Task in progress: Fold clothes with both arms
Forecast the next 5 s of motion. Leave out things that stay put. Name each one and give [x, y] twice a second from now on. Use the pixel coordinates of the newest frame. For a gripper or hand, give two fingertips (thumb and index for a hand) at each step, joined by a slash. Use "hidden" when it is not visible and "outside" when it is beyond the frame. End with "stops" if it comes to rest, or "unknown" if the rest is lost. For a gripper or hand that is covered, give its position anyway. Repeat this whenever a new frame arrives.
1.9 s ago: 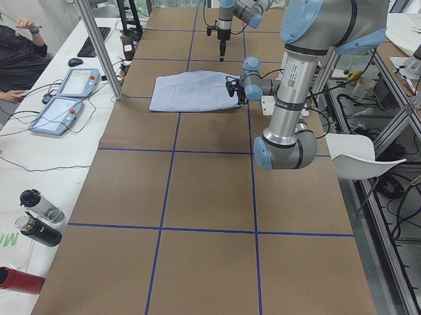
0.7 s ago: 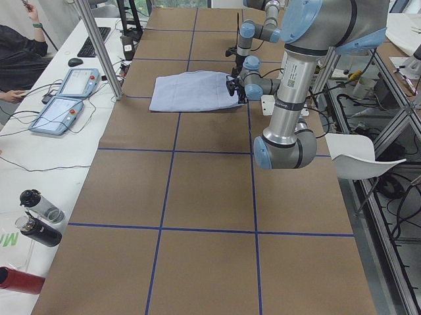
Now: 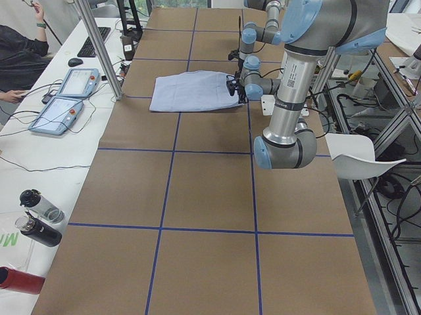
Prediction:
light blue shirt: [195, 92] [195, 92] [195, 92] [195, 92] [196, 92] [196, 92] [198, 92] [201, 91] [206, 91] [221, 91] [235, 91]
hand on the right: [35, 8]/[32, 4] [31, 9]/[29, 5] [28, 9]/[25, 5] [25, 10]/[22, 5] [26, 12]/[23, 8] [26, 14]/[24, 10] [26, 13]/[24, 9] stops
robot's left gripper: [240, 103]/[240, 103] [240, 103]/[240, 103] [240, 103]/[240, 103] [240, 102]/[240, 102] [240, 103]/[240, 103] [240, 103]/[240, 103] [240, 101]/[240, 101] [242, 94]/[241, 94] [248, 87]/[248, 87] [265, 77]/[265, 77] [275, 68]/[275, 68]
robot's right gripper: [238, 85]/[245, 79] [239, 86]/[246, 79] [238, 85]/[244, 79] [238, 86]/[244, 80] [238, 86]/[243, 82] [240, 85]/[240, 84] [239, 84]/[239, 84] [242, 79]/[242, 78] [250, 70]/[251, 70] [262, 59]/[263, 59] [269, 50]/[269, 50]

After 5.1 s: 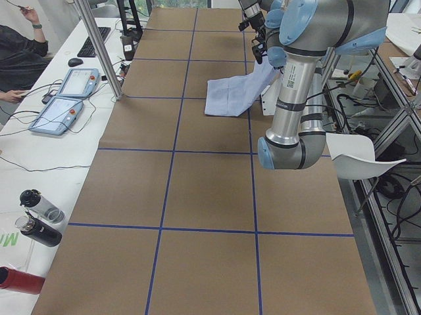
light blue shirt: [238, 91] [237, 93] [234, 95] [232, 95] stops
hand on the right: [23, 13]/[20, 9] [29, 22]/[27, 19] [34, 26]/[32, 23] [35, 31]/[33, 27] [36, 37]/[37, 33] [47, 45]/[54, 46] [51, 47]/[60, 49] [35, 39]/[37, 40] [15, 30]/[11, 30] stops
robot's left gripper: [274, 67]/[274, 67] [262, 71]/[262, 71] [247, 80]/[247, 80] [231, 87]/[230, 87] [221, 96]/[221, 95] [220, 97]/[220, 97] [220, 99]/[220, 99] [219, 102]/[216, 97] [212, 107]/[206, 95] [214, 106]/[208, 94] [224, 101]/[221, 94]
robot's right gripper: [268, 50]/[268, 50] [252, 53]/[252, 53] [241, 59]/[241, 59] [236, 65]/[236, 65] [227, 71]/[228, 71] [219, 77]/[219, 77] [217, 79]/[217, 78] [212, 80]/[219, 75] [208, 77]/[216, 72] [204, 73]/[210, 68] [201, 71]/[208, 66]

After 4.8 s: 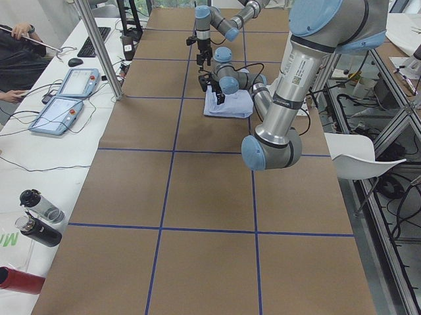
hand on the right: [16, 33]/[12, 35] [15, 25]/[11, 25] [15, 17]/[10, 16] [24, 15]/[23, 13] [36, 13]/[39, 11] [45, 13]/[50, 10] [46, 13]/[51, 11] [46, 14]/[51, 12] [46, 14]/[51, 12] [46, 13]/[51, 12] [44, 11]/[49, 10]
robot's left gripper: [221, 103]/[216, 92] [227, 102]/[227, 101] [224, 104]/[224, 104] [214, 107]/[214, 106] [205, 107]/[205, 107] [193, 101]/[193, 101] [178, 108]/[178, 98] [160, 133]/[165, 119] [153, 174]/[164, 158] [158, 203]/[168, 183] [168, 227]/[176, 205]
robot's right gripper: [202, 71]/[209, 67] [201, 70]/[207, 65] [199, 69]/[206, 64] [198, 67]/[205, 62] [198, 66]/[205, 61] [193, 59]/[200, 55] [187, 48]/[193, 44] [186, 31]/[188, 25] [195, 16]/[194, 11] [205, 8]/[203, 3] [211, 7]/[211, 2]

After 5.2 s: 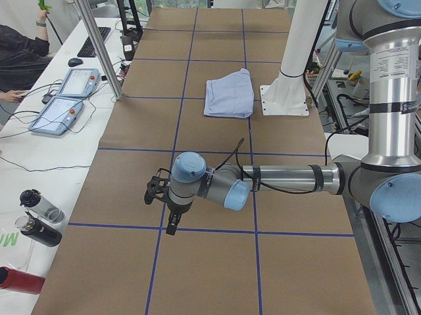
hand on the right: [43, 10]/[48, 9] [43, 10]/[48, 9] [43, 10]/[49, 9] [45, 10]/[50, 8] [46, 10]/[51, 8] [47, 11]/[52, 9] [47, 11]/[53, 9] [47, 13]/[53, 11] [47, 14]/[53, 12] stops
robot's left gripper: [171, 230]/[178, 208] [181, 224]/[185, 201] [186, 230]/[191, 207] stops

